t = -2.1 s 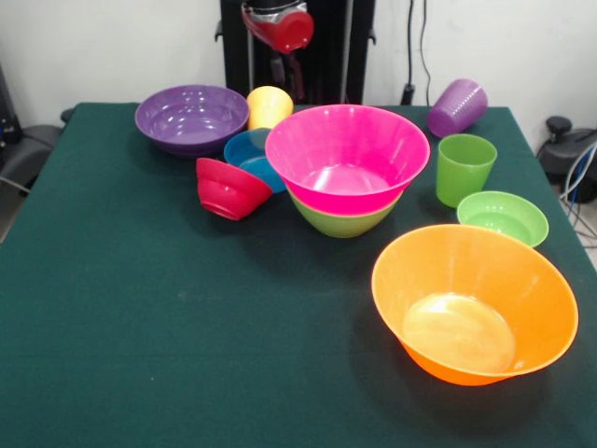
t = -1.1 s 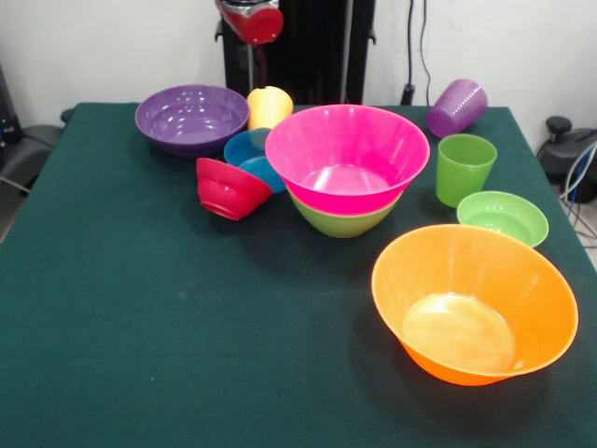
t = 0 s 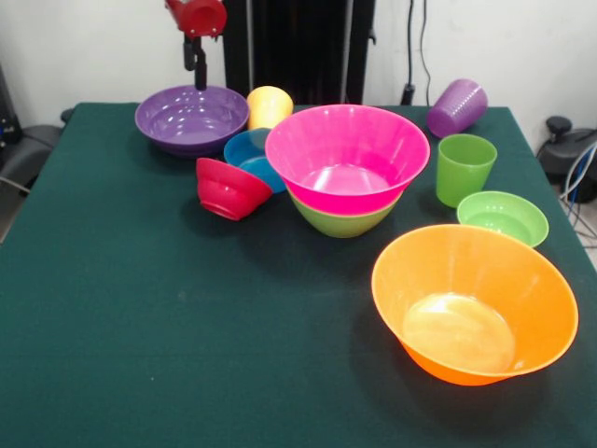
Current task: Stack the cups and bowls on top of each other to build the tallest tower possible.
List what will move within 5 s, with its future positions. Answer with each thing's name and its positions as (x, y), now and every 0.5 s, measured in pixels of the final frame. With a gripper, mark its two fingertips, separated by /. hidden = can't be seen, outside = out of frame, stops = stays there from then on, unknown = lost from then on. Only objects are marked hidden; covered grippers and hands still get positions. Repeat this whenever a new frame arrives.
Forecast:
gripper: (193, 69)/(201, 83) (192, 69)/(200, 84) (191, 79)/(199, 93) (181, 100)/(190, 114) (179, 106)/(188, 120) (180, 106)/(188, 120) (188, 106)/(195, 119) (203, 116)/(210, 127) (214, 127)/(224, 138) (212, 139)/(222, 150) (202, 135)/(212, 148)

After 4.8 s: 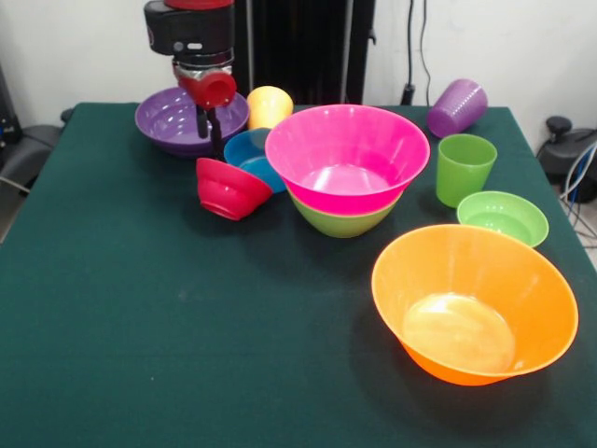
purple bowl: (192, 120) (192, 120) (192, 120) (191, 118) (190, 116) (190, 115) (190, 115) (189, 111) (188, 110) (185, 114) (167, 101)
gripper: (207, 136)/(217, 148) (196, 131)/(205, 144) (185, 129)/(195, 143) (186, 123)/(192, 139) (187, 121)/(190, 137) (199, 124)/(203, 140) (200, 125)/(205, 140) (203, 133)/(203, 133) (204, 133)/(204, 133) (195, 125)/(195, 125) (158, 92)/(158, 92)

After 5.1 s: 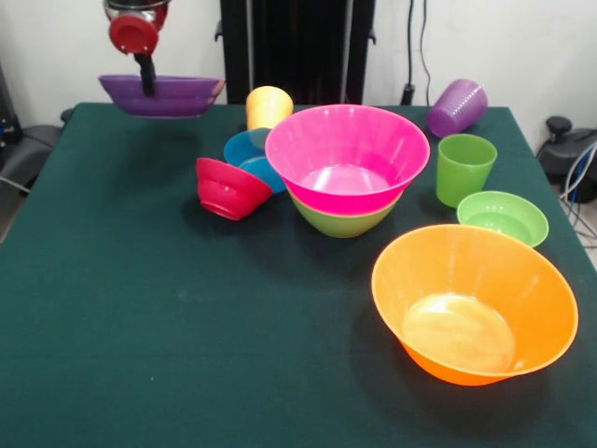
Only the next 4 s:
purple bowl: (162, 95) (158, 81) (173, 74) (197, 63) (218, 67) (237, 89) (265, 95) (287, 93) (303, 98)
gripper: (154, 87)/(154, 87) (143, 70)/(143, 70) (154, 60)/(154, 60) (175, 47)/(175, 47) (193, 49)/(193, 49) (211, 71)/(211, 71) (242, 77)/(242, 77) (263, 73)/(263, 73) (285, 84)/(285, 84)

